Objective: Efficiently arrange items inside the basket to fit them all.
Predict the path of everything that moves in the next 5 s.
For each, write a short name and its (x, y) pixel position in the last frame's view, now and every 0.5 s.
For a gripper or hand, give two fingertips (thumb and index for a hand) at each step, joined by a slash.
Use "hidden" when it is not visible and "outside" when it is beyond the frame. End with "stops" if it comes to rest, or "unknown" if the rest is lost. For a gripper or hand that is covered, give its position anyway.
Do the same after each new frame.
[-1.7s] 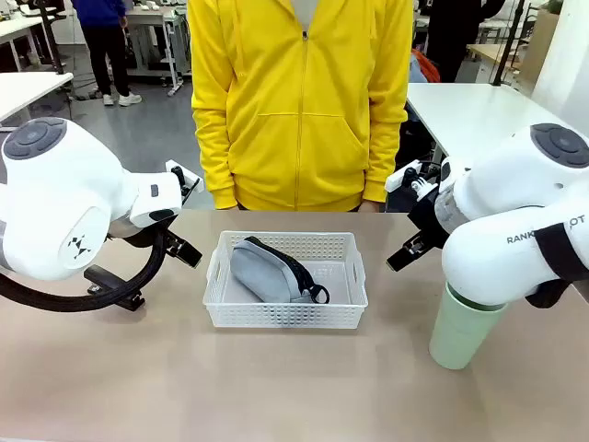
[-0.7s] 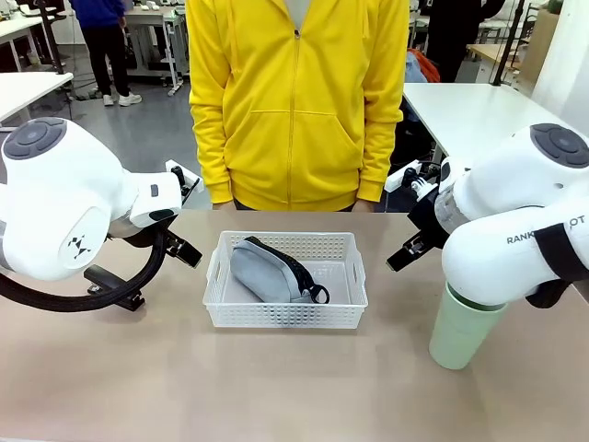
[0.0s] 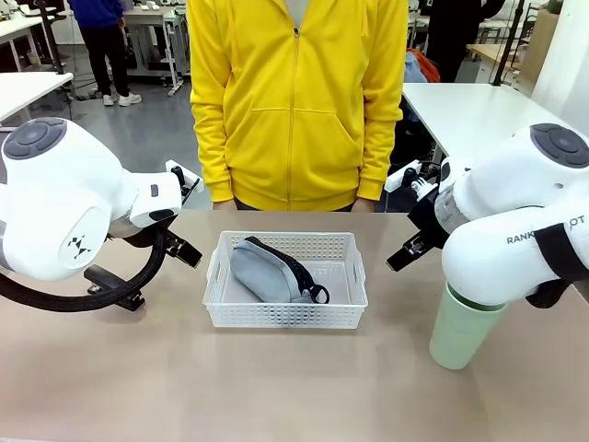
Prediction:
grey pouch with black zipper: (274, 273) (274, 273) (274, 273) (276, 271) (278, 268) (309, 267) (329, 271) stops
hand on the left: (237, 217)/(231, 230) (237, 217)/(231, 230) (237, 217)/(231, 230) (245, 220)/(238, 235) (258, 225)/(249, 242) (299, 215)/(285, 234) (322, 212)/(308, 233) (275, 208)/(267, 220) (226, 214)/(220, 223) (213, 221)/(207, 233) (212, 220)/(206, 232)
hand on the right: (352, 216)/(356, 230) (352, 216)/(356, 230) (352, 216)/(356, 230) (328, 224)/(337, 235) (287, 236)/(305, 243) (299, 242)/(319, 249) (319, 244)/(341, 254) (327, 219)/(340, 227) (333, 208)/(338, 218) (335, 212)/(339, 225) (335, 214)/(340, 227)
robot's left gripper: (196, 263)/(165, 244) (193, 245)/(160, 231) (106, 168)/(84, 186) outside outside/(1, 215) outside stops
robot's right gripper: (422, 242)/(392, 264) (436, 224)/(404, 243) (535, 180)/(516, 166) outside outside outside outside outside (566, 194)/(530, 188) (553, 216)/(512, 222) (553, 219)/(512, 224)

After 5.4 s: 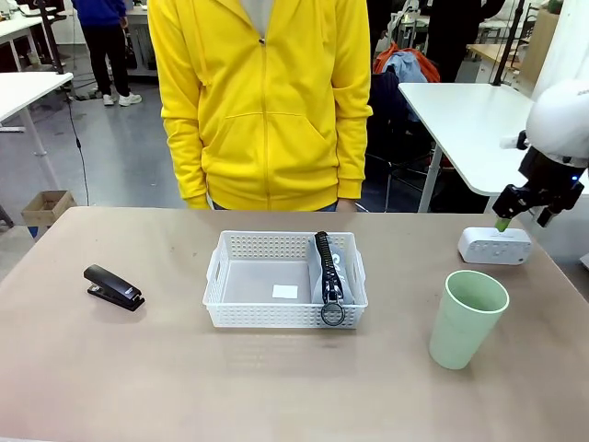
hand on the left: (211, 220)/(205, 232) (229, 222)/(225, 234) (237, 222)/(231, 234) stops
hand on the right: (336, 215)/(341, 227) (348, 215)/(352, 227) (355, 217)/(359, 231) stops
robot's right gripper: (540, 224)/(501, 227) (526, 212)/(503, 227) (504, 216)/(516, 242) (495, 220)/(519, 246) (496, 215)/(518, 242) (498, 216)/(513, 241) (492, 223)/(506, 247) (480, 239)/(495, 260) (484, 242)/(498, 263) (487, 255)/(490, 258) (486, 248)/(494, 260)

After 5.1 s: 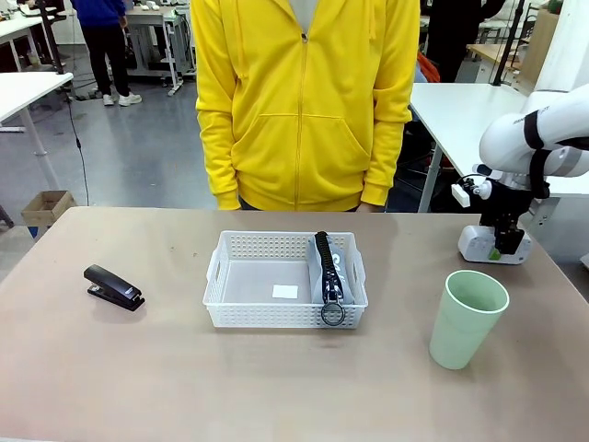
white rectangular speaker: (495, 245) (505, 230) (537, 218) (548, 219) (551, 222) (505, 202) (418, 185) (296, 239) (276, 264) (270, 270) (271, 272)
robot's right gripper: (486, 248)/(494, 260) (493, 237)/(501, 249) (523, 217)/(539, 233) (550, 236)/(571, 256) (542, 233)/(563, 252) (511, 198)/(523, 218) (393, 182)/(386, 196) (301, 229)/(288, 240) (275, 260)/(261, 271) stops

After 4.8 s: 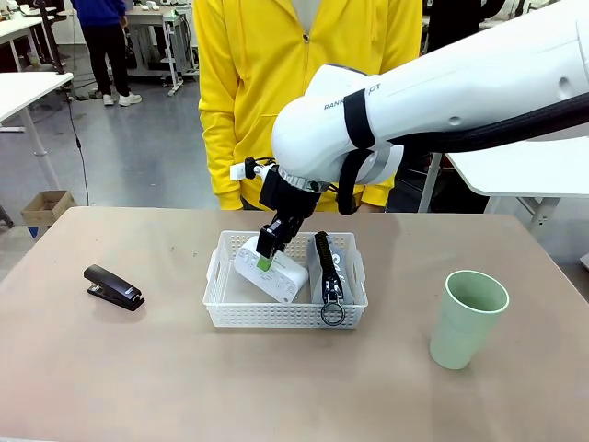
white rectangular speaker: (271, 270) (272, 275) (272, 279) (272, 279) (272, 279) (272, 279) (272, 279) (272, 279) (272, 279) (272, 279) (284, 278)
hand on the left: (242, 222)/(237, 234) (242, 222)/(237, 234) (242, 222)/(237, 234) (242, 221)/(237, 233) (243, 219)/(238, 231) (244, 216)/(239, 228) (245, 214)/(240, 225) (246, 212)/(241, 223) (247, 209)/(242, 220) (254, 192)/(257, 203) (265, 245)/(257, 269)
hand on the right: (358, 218)/(363, 232) (358, 218)/(363, 232) (358, 218)/(363, 232) (357, 218)/(362, 232) (353, 216)/(358, 229) (349, 214)/(355, 227) (345, 212)/(352, 224) (341, 211)/(348, 222) (337, 209)/(345, 219) (312, 185)/(306, 198) (271, 231)/(274, 258)
robot's right gripper: (276, 257)/(262, 267) (277, 268)/(264, 279) (276, 264)/(257, 278) (279, 264)/(257, 281) (278, 238)/(255, 250) (280, 226)/(257, 233) (280, 226)/(257, 233) (285, 220)/(263, 222) (366, 188)/(355, 173) (481, 181)/(493, 154) (513, 243)/(536, 217)

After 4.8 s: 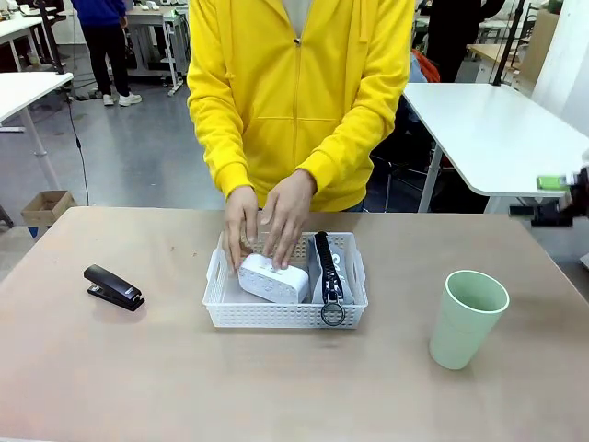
white rectangular speaker: (273, 279) (301, 275) stops
hand on the left: (252, 242)/(237, 270) (284, 250)/(286, 268) (263, 209)/(261, 220) (236, 206)/(232, 217) (214, 219)/(210, 231) (212, 221)/(207, 233) (227, 220)/(221, 232) (251, 216)/(245, 230) (261, 214)/(255, 228) (261, 216)/(254, 230) (254, 218)/(248, 231)
hand on the right: (263, 222)/(266, 255) (282, 244)/(287, 263) (301, 208)/(306, 220) (333, 204)/(338, 215) (340, 212)/(345, 225) (338, 213)/(343, 226) (344, 215)/(348, 228) (361, 215)/(365, 228) (371, 215)/(376, 228) (370, 215)/(374, 228) (365, 217)/(369, 229)
robot's left gripper: outside outside outside outside outside outside (63, 233)/(46, 246) (121, 247)/(92, 235) (109, 278)/(74, 267) (108, 285)/(72, 275) (111, 286)/(81, 270)
robot's right gripper: (510, 211)/(536, 184) (512, 247)/(534, 222) (513, 239)/(537, 213) stops

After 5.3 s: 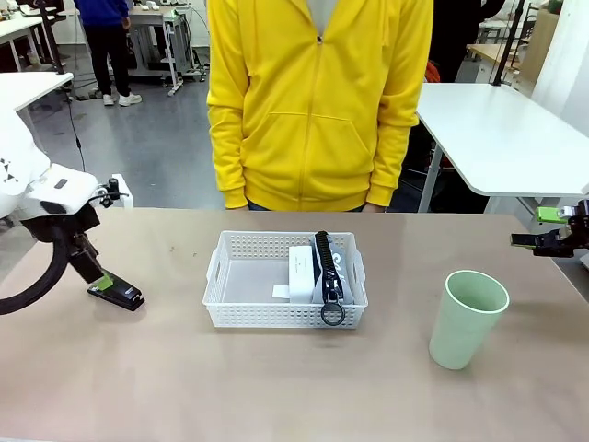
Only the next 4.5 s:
black stapler: (114, 287) (114, 287) (114, 287) (114, 287) (114, 287) (114, 287) (112, 290) (110, 292) (95, 280) (60, 245)
robot's left gripper: (106, 287)/(98, 258) (99, 303)/(128, 267) (85, 304)/(123, 269) (87, 308)/(122, 275) (88, 311)/(123, 282) (87, 319)/(122, 291) (98, 313)/(120, 295) (101, 311)/(117, 299) (101, 308)/(115, 296) (57, 261)/(68, 248)

